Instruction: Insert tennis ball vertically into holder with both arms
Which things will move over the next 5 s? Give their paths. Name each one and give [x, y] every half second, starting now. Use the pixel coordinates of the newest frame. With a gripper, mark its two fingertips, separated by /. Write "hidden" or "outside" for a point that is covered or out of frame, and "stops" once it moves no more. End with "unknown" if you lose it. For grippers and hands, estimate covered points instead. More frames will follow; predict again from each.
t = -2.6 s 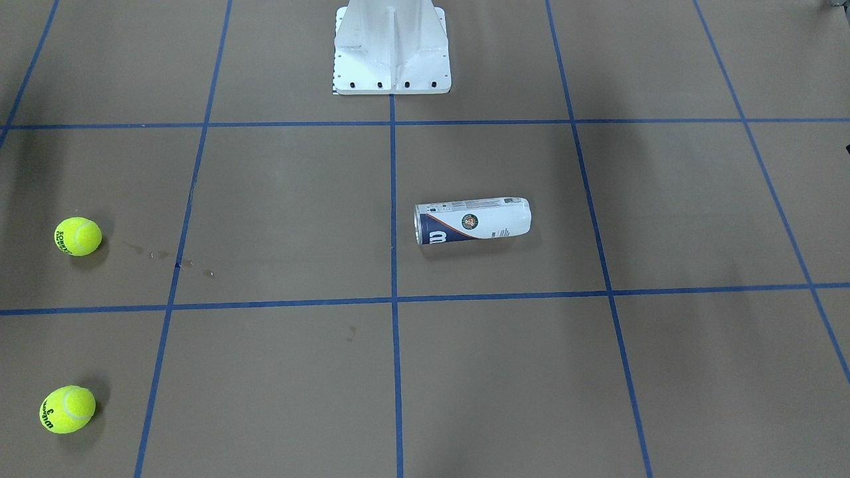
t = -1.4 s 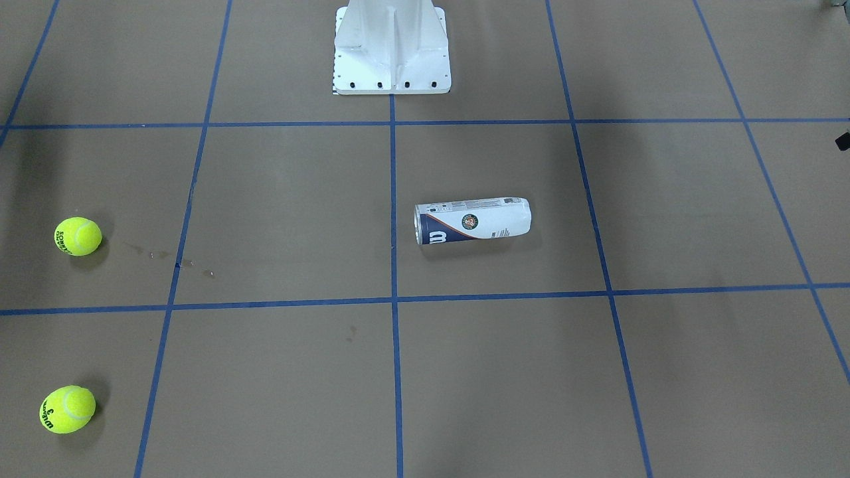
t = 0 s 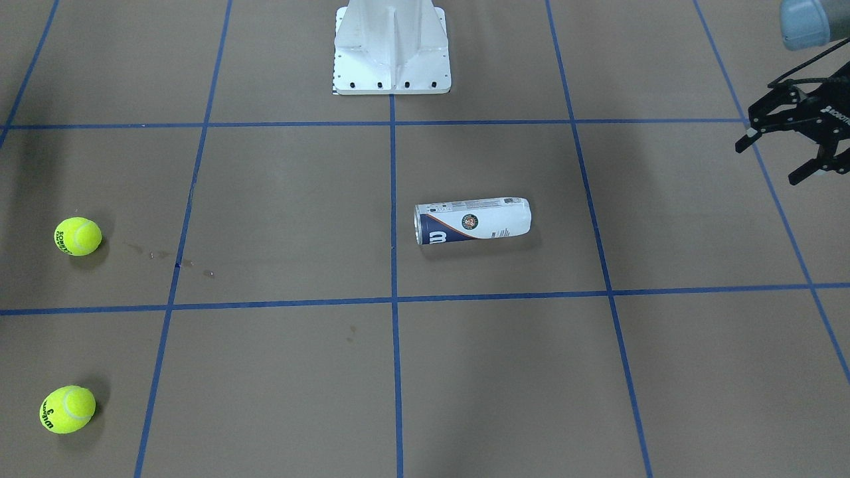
robot's left gripper: [756, 183]/[708, 148] [611, 194]/[572, 150] [525, 207]/[491, 163] [469, 240]/[446, 198] [460, 245]/[440, 203] [456, 239]/[435, 198] [460, 236]/[435, 197] [438, 224]/[418, 185] [429, 227]/[416, 187] [427, 233]/[417, 195] [425, 238]/[416, 200]

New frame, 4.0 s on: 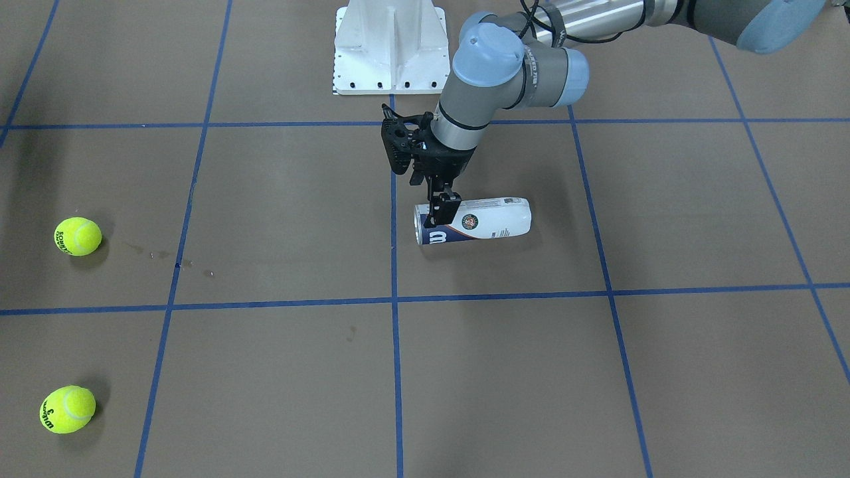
white and blue tennis ball can: [473, 220] [473, 220] [473, 220] [473, 220] [473, 220] [473, 221] [472, 221] [472, 222] [443, 211] [412, 200] [385, 191]
robot's left gripper: [429, 226]/[416, 187] [427, 233]/[417, 195] [425, 238]/[416, 200] [427, 241]/[420, 203] [424, 241]/[419, 204] [420, 242]/[415, 205] [421, 244]/[416, 206] [420, 244]/[416, 213] [397, 230]/[392, 198] [361, 211]/[352, 177] [342, 197]/[327, 158]

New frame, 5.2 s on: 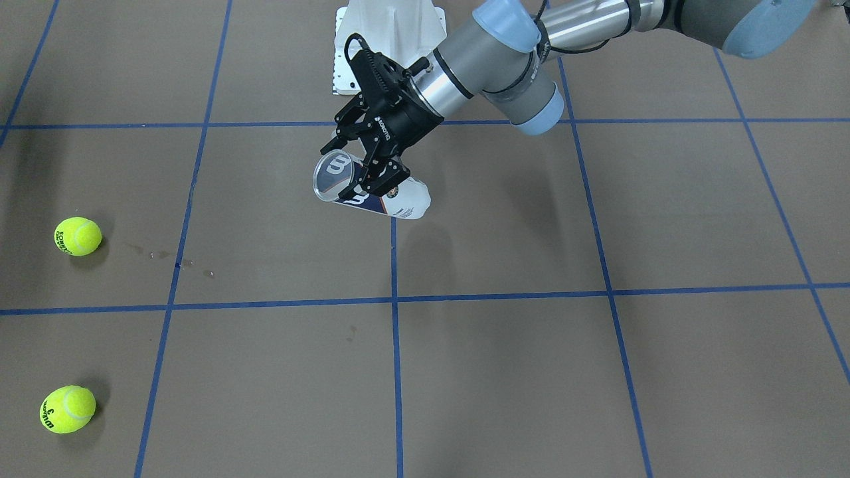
white and blue tennis ball can: [372, 187] [362, 187] [369, 187] [373, 182] [375, 176] [378, 171] [380, 170] [384, 170] stops
robot's left gripper: [343, 198]/[327, 157] [350, 190]/[334, 148] [366, 190]/[352, 149] [383, 186]/[369, 146] [378, 167]/[365, 129] [382, 164]/[369, 126] [384, 163]/[371, 126] [387, 164]/[374, 126] stops

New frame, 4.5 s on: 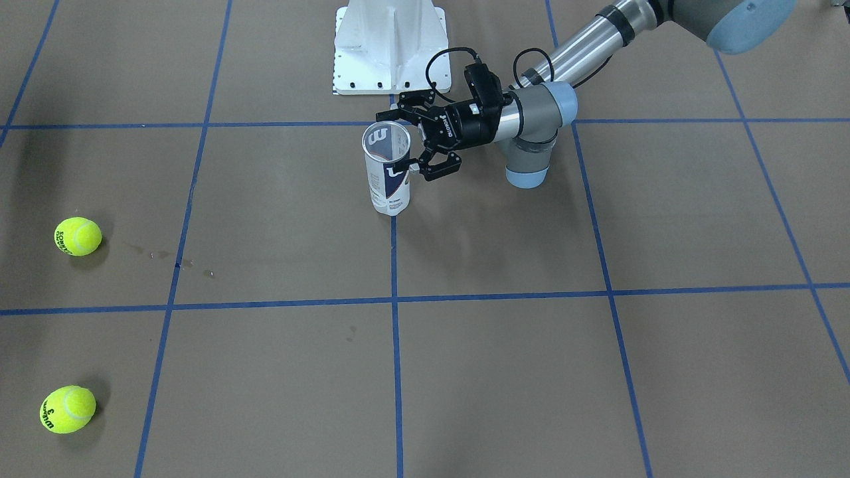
yellow tennis ball: [78, 236] [78, 236] [78, 236] [78, 236] [78, 236] [78, 236] [101, 228] [148, 210] [201, 191] [258, 171] [312, 151]
robot's right gripper: outside outside [6, 206]/outside [77, 217]/[28, 233] [97, 232]/[49, 247] [98, 236]/[61, 247] [105, 231]/[73, 242] [157, 214]/[118, 224] [230, 188]/[190, 195] [287, 168]/[247, 175] [353, 138]/[312, 146]

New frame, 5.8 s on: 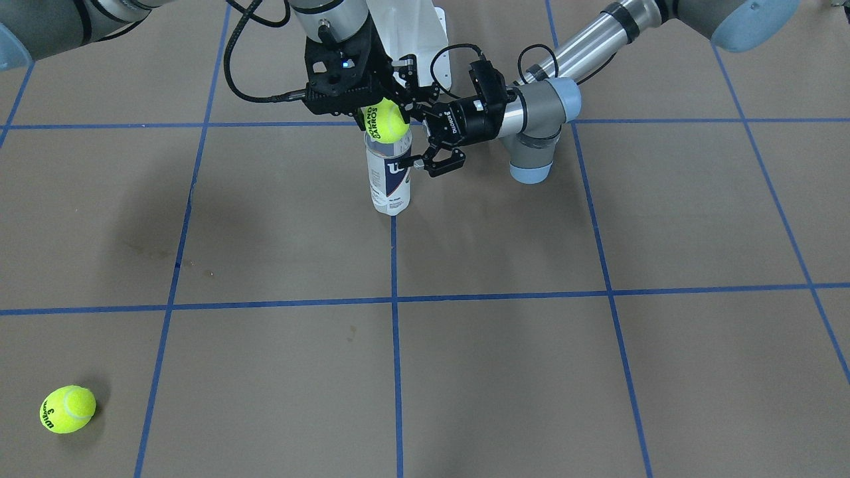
yellow tennis ball: [68, 409] [68, 409] [68, 409] [68, 409] [68, 409] [68, 409] [68, 409] [68, 409] [68, 409] [84, 398] [148, 338]
robot's right gripper: [406, 118]/[368, 125] [408, 118]/[370, 125] [409, 117]/[369, 125] [411, 116]/[363, 125] [331, 163]/[275, 169] [178, 272]/[114, 275] [99, 380]/[37, 380] [96, 404]/[36, 405] [100, 402]/[46, 403] [98, 402]/[57, 403] [170, 335]/[130, 334]

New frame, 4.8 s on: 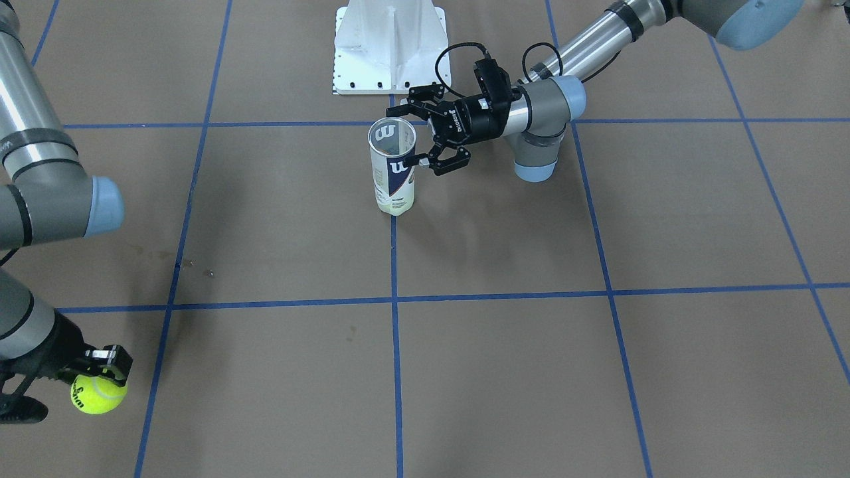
yellow tennis ball: [98, 389] [236, 247] [298, 190] [351, 142] [384, 121] [387, 136] [391, 151] [393, 161] hidden hidden hidden
robot's left gripper: [402, 161]/[386, 116] [401, 162]/[386, 118] [401, 162]/[385, 118] [401, 162]/[386, 118] [402, 163]/[386, 119] [402, 163]/[386, 119] [404, 164]/[388, 119] [404, 163]/[388, 119] [412, 160]/[396, 116] [440, 156]/[422, 113] [495, 191]/[464, 149]
robot's right gripper: [127, 379]/[86, 380] [260, 241]/[222, 239] [361, 133]/[325, 134] [393, 101]/[357, 104] [406, 109]/[370, 112] [408, 113]/[372, 116] [414, 112]/[364, 115] [414, 110]/[361, 113] [381, 126]/[328, 127] [323, 161]/[269, 162] [249, 201]/[191, 203]

